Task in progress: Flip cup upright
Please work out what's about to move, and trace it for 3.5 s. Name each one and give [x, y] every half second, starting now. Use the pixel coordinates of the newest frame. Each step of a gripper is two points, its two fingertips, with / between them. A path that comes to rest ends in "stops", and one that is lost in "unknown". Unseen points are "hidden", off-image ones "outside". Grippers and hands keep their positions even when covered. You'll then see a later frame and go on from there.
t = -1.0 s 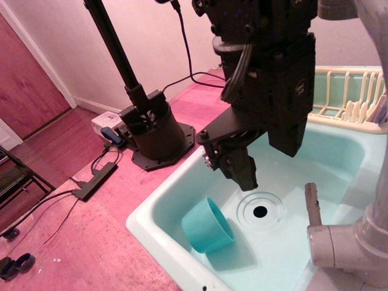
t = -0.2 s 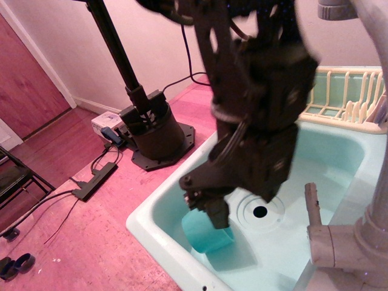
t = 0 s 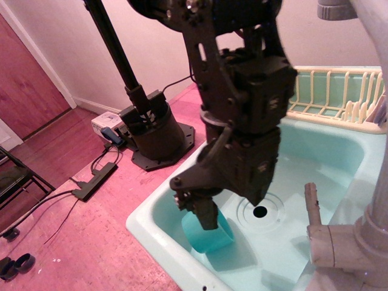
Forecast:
teal plastic cup: [208, 226] [212, 226] [215, 226] [234, 225] [250, 230] [245, 236] stops
black robot gripper: [211, 229]/[255, 205] [200, 237]/[240, 217] [190, 245]/[225, 229] [209, 244]/[229, 234] [224, 253]/[239, 245] [214, 253]/[244, 239] [216, 193]/[269, 163] [210, 181]/[264, 151]

